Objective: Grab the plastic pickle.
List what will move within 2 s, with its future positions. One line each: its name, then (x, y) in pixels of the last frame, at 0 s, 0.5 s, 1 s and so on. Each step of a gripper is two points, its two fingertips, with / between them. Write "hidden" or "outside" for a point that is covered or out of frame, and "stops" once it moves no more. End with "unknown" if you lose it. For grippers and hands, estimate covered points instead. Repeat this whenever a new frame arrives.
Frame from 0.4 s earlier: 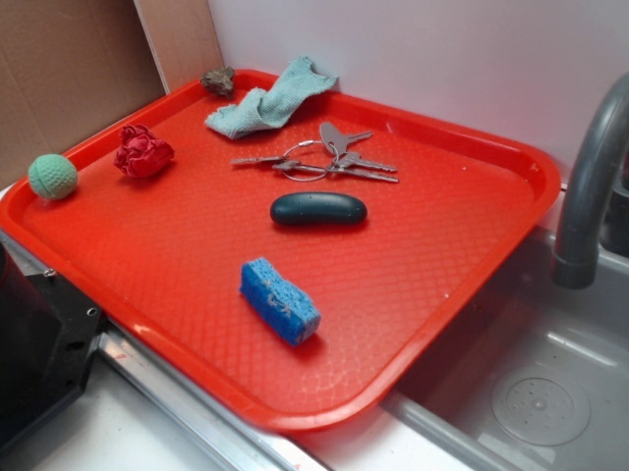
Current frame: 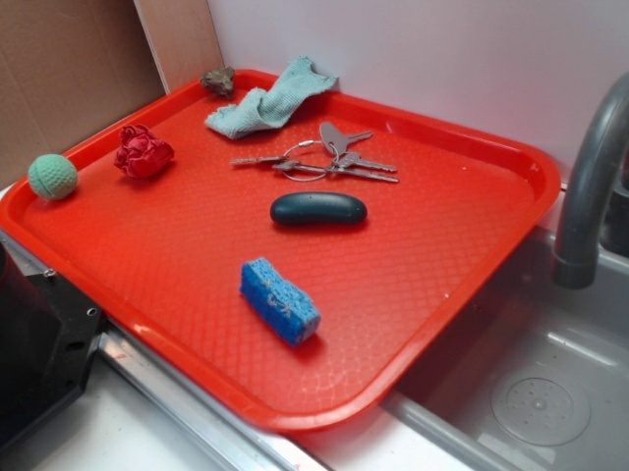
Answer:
robot's right gripper: outside (203, 79)/(230, 116) (220, 83)/(243, 123) (291, 130)/(298, 186) (334, 172)/(337, 222)

